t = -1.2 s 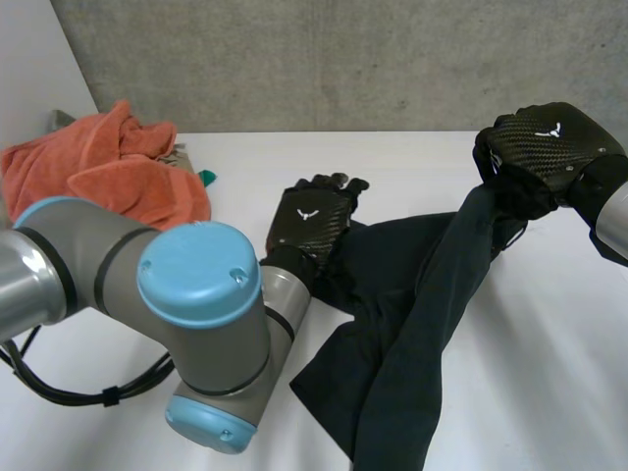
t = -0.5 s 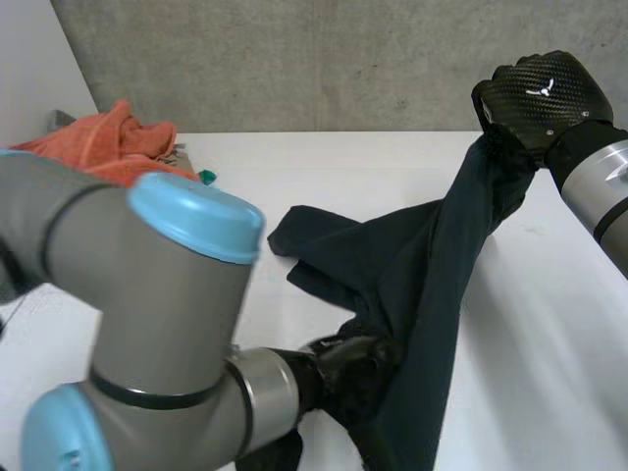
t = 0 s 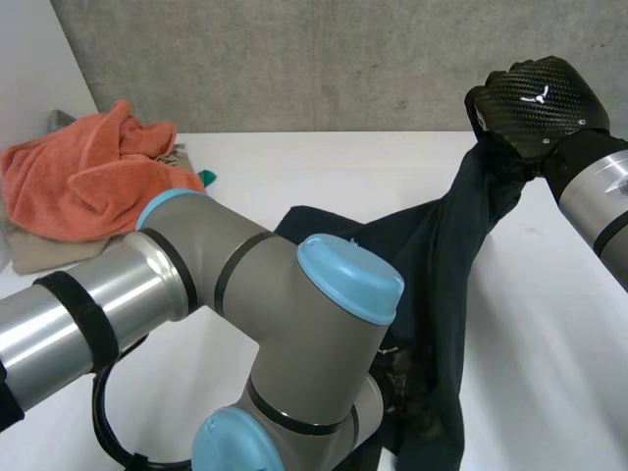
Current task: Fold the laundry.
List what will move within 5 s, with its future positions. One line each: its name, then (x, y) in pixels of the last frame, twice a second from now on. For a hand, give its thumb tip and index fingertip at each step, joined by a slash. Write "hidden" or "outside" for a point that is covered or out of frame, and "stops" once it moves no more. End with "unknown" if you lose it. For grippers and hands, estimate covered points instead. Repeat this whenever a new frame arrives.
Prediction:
dark navy shorts: (407, 289) (319, 245) (309, 59) (304, 201) (339, 292) (319, 309) (319, 312) (319, 312) (307, 308) (300, 300) (297, 289)
left robot hand: (422, 432)/(435, 412) (163, 186)/(171, 177) outside (226, 211)/(235, 193) (224, 358)/(239, 339) (185, 275)/(213, 221) (214, 260)/(238, 222) (234, 252)/(253, 224) (224, 223)/(234, 195) (215, 289)/(230, 239) (207, 418)/(238, 331)
right robot hand: (494, 152)/(481, 137) (454, 209)/(439, 193) outside (394, 226)/(383, 209) (451, 339)/(438, 322) (442, 310)/(425, 293) (431, 314)/(415, 297) (428, 316)/(412, 300) (421, 317)/(406, 300) (418, 295)/(404, 277) (418, 257)/(404, 238)

